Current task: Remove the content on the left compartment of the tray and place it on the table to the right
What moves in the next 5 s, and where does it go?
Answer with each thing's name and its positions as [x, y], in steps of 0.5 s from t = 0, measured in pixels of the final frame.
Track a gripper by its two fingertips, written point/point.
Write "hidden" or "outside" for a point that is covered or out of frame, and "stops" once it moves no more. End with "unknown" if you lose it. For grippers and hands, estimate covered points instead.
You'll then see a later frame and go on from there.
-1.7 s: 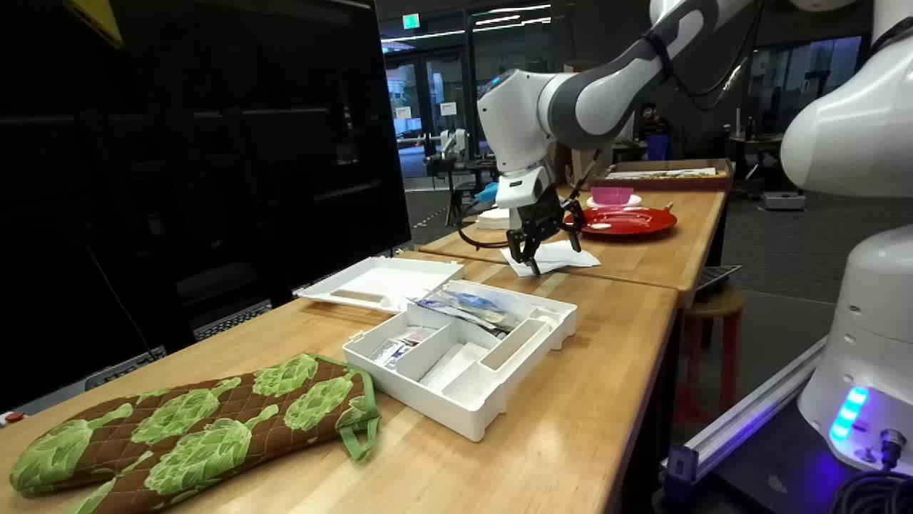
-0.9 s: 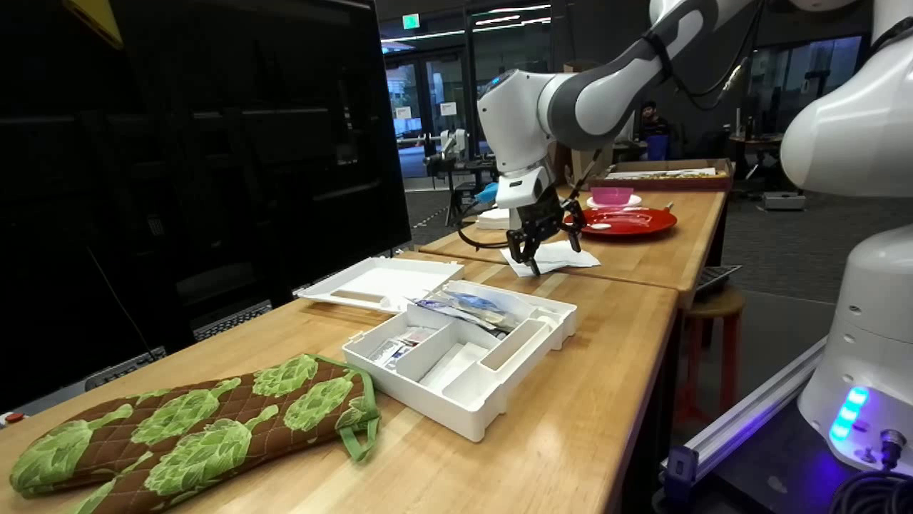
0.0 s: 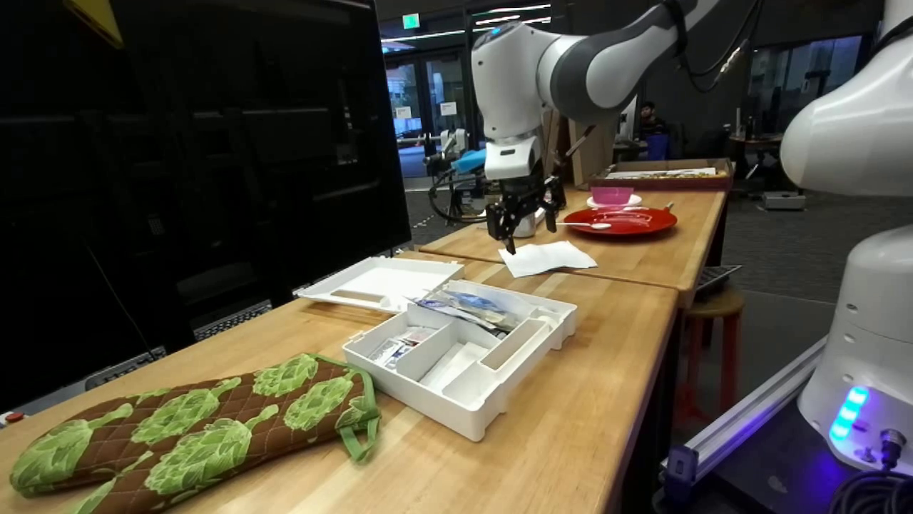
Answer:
brown and green oven mitt: [200, 431] [200, 431] [200, 431] [200, 431] [200, 431] [200, 431] [200, 431] [200, 431] [200, 431] [190, 435] [181, 439]
gripper: [513, 253]/[550, 233] [502, 252]/[537, 230] [500, 251]/[534, 230] [465, 226]/[505, 213] [449, 221]/[495, 214] [450, 225]/[496, 217] [456, 261]/[503, 254] [426, 271]/[475, 275] [435, 308]/[484, 307] [447, 318]/[474, 315] [455, 321]/[463, 320]

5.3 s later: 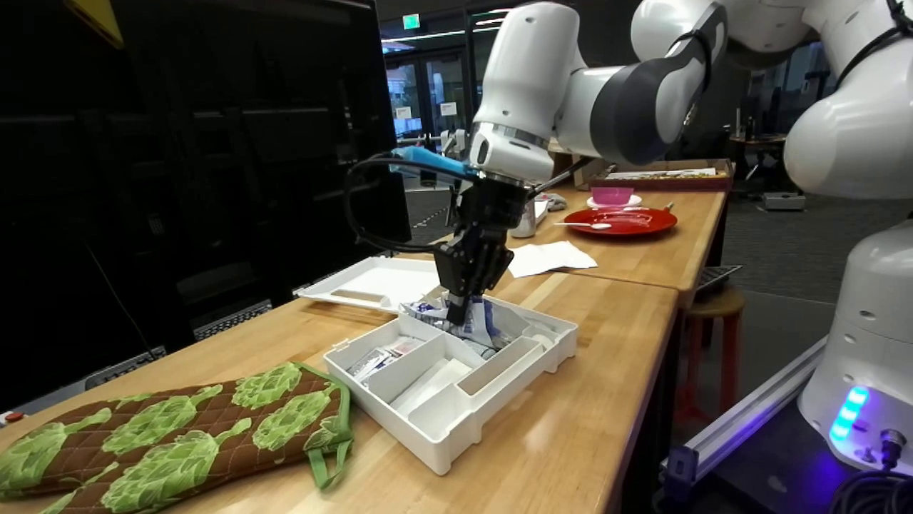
blue and white plastic packet: [454, 317] [434, 283] [424, 248] [439, 224] [456, 238] [479, 265] stops
clear packet with beige contents: [468, 326] [454, 295] [448, 263] [473, 254] [506, 286] stops
gripper: [454, 323]/[460, 322] [437, 301]/[443, 300] [415, 235]/[422, 235] [437, 216]/[443, 217] [446, 230]/[452, 230] [432, 241]/[457, 240] [414, 270]/[461, 263] [415, 288]/[464, 272] [459, 323]/[502, 290] [480, 330]/[516, 292] [481, 331]/[517, 293]

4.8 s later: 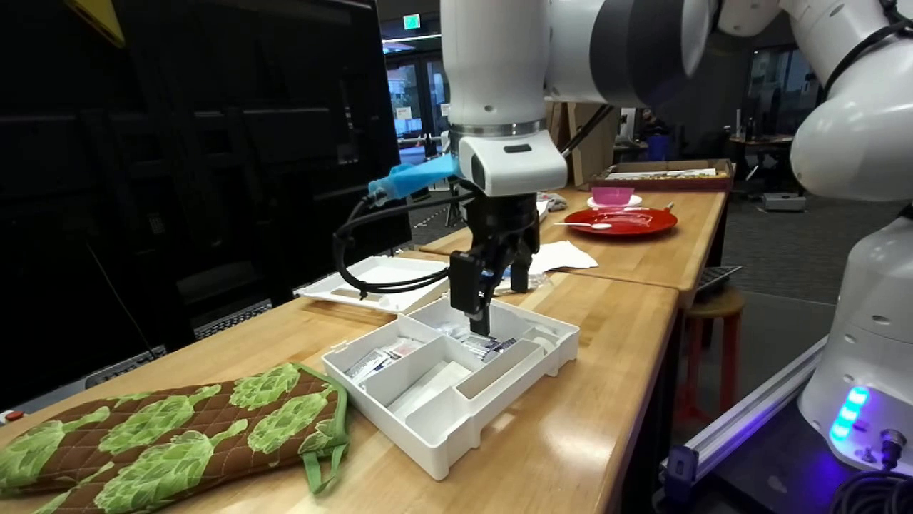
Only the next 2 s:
gripper: [481, 331]/[516, 293] [480, 325]/[515, 288] [477, 309]/[513, 273] [478, 303]/[514, 266] [478, 303]/[514, 266]

